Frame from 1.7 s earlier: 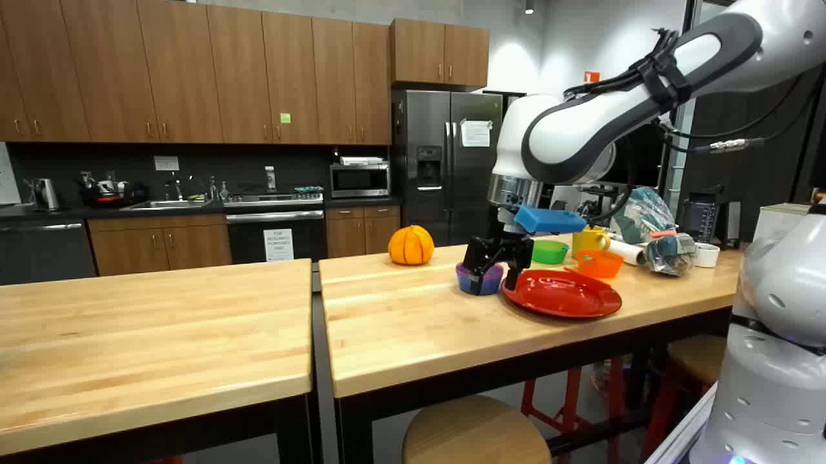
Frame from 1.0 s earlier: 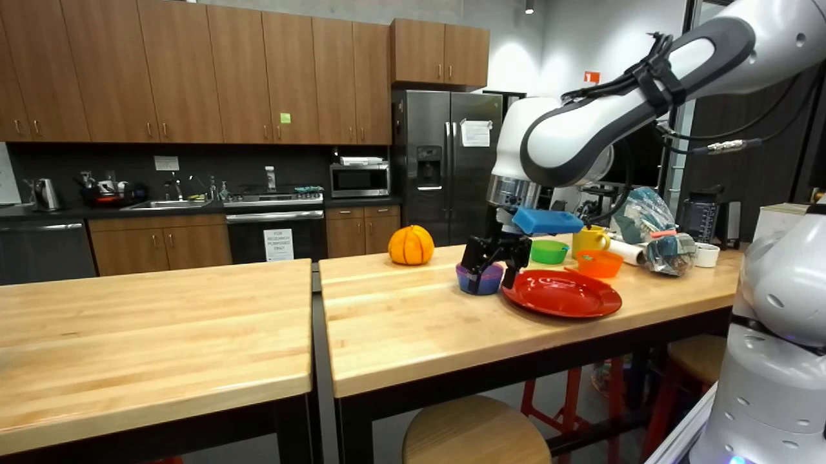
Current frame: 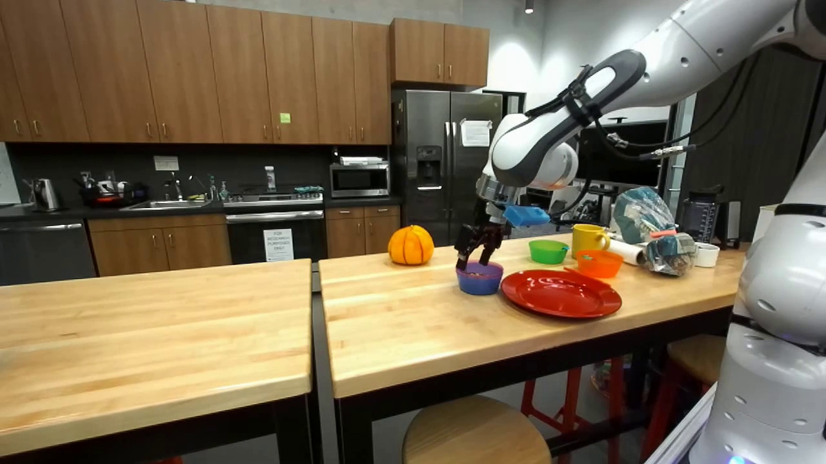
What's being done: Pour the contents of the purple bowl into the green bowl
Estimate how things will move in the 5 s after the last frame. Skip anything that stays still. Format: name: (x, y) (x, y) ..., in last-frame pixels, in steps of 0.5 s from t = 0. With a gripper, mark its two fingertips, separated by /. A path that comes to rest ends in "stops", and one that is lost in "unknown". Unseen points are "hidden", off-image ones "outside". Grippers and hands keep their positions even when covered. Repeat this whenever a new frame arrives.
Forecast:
purple bowl: (479, 277) (479, 277) (479, 277) (479, 277) (479, 278) (479, 274) (481, 266) (493, 252) (505, 238) (511, 232) (516, 228)
gripper: (482, 266)/(461, 270) (477, 266)/(457, 271) (477, 266)/(456, 271) (474, 272)/(453, 277) (464, 282)/(452, 285) (462, 279)/(460, 280) (470, 265)/(469, 265) (487, 252)/(486, 252) (496, 237)/(495, 237) (499, 228)/(498, 228) (506, 223)/(505, 223)

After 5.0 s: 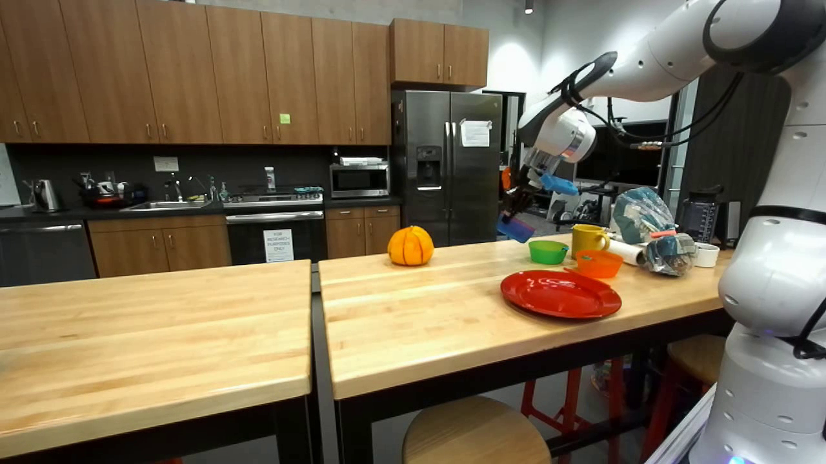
purple bowl: (516, 228) (519, 227) (522, 226) (524, 226) (529, 227) (530, 224) (531, 222) (534, 220) (537, 217) (539, 213) (540, 207)
gripper: (506, 223)/(505, 223) (512, 219)/(511, 219) (514, 216)/(513, 215) (518, 216)/(517, 215) (525, 215)/(524, 214) (528, 212)/(528, 211) (529, 210)/(528, 209) (533, 208)/(532, 207) (538, 206)/(537, 204) (538, 204)/(538, 203) (540, 198)/(540, 196)

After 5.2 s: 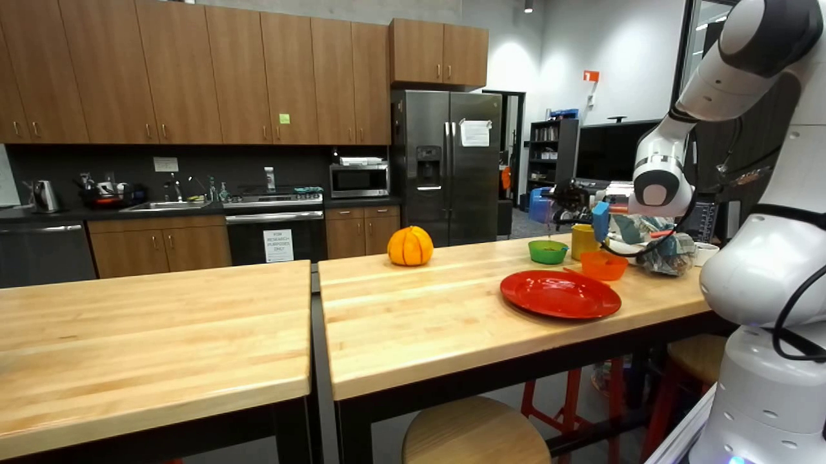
purple bowl: (541, 205) (540, 204) (539, 202) (541, 201) (537, 204) (516, 203) (496, 202) (480, 216) (465, 229) (452, 242) (444, 252)
gripper: (541, 195)/(541, 193) (540, 191)/(540, 190) (540, 191)/(540, 190) (542, 189)/(542, 188) (538, 192)/(538, 191) (517, 185)/(517, 184) (492, 198)/(491, 197) (478, 221)/(477, 221) (455, 228)/(454, 228) (440, 238)/(439, 238) (431, 252)/(429, 252)

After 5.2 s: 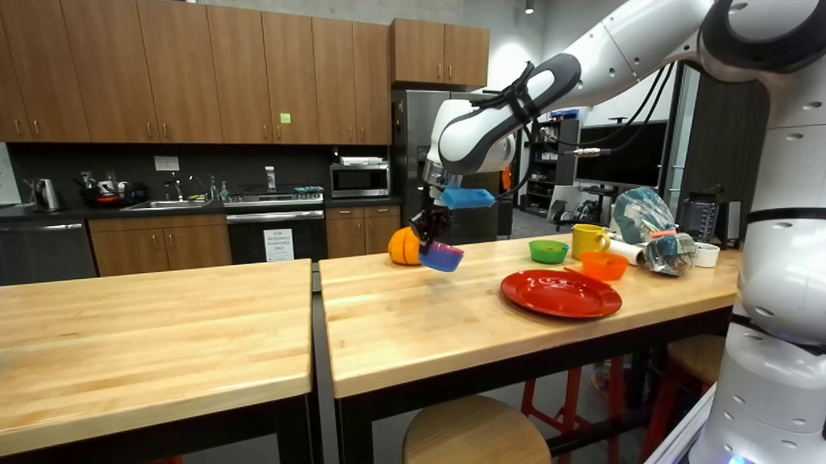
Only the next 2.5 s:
purple bowl: (441, 256) (437, 269) (434, 277) stops
gripper: (425, 254)/(424, 254) (421, 265)/(420, 265) (419, 273)/(411, 275) (418, 257)/(399, 259) (429, 249)/(407, 247) (447, 247)/(425, 244)

